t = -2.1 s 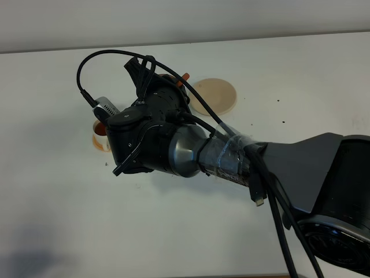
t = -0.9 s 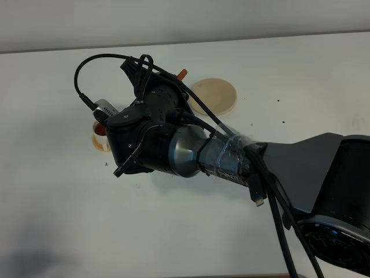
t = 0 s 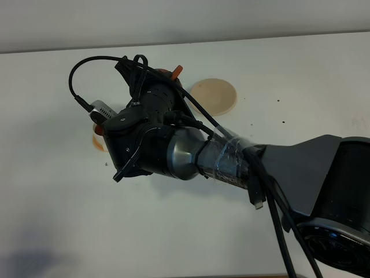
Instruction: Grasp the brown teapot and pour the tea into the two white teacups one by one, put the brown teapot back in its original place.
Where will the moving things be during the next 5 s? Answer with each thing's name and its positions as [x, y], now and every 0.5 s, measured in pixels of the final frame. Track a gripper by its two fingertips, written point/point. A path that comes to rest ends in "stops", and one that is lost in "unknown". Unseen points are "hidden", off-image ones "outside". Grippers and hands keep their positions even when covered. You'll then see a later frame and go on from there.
brown teapot: [161, 89] [162, 95] [157, 98] [152, 100] [167, 148] [163, 157] [162, 153] [191, 106] [211, 73] [212, 83] [213, 90]
black robot gripper: [170, 77]/[177, 81] [172, 83]/[179, 87] [173, 94]/[179, 93] [174, 104]/[178, 99] [189, 157]/[193, 150] [185, 166]/[190, 160] [184, 163]/[190, 158] [211, 122]/[217, 117] [223, 94]/[230, 90] [220, 100]/[227, 98] [220, 105]/[228, 103]

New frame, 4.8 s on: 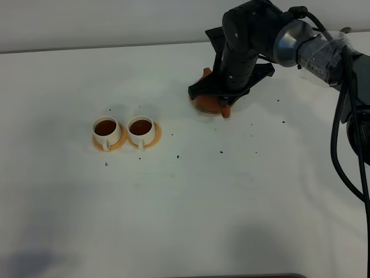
black robot gripper: [221, 107]/[229, 105] [219, 103]/[227, 101] [217, 104]/[225, 102] [218, 105]/[226, 103] [218, 106]/[228, 103] [218, 110]/[238, 104] [230, 110]/[254, 101] [247, 108]/[273, 96] outside outside outside

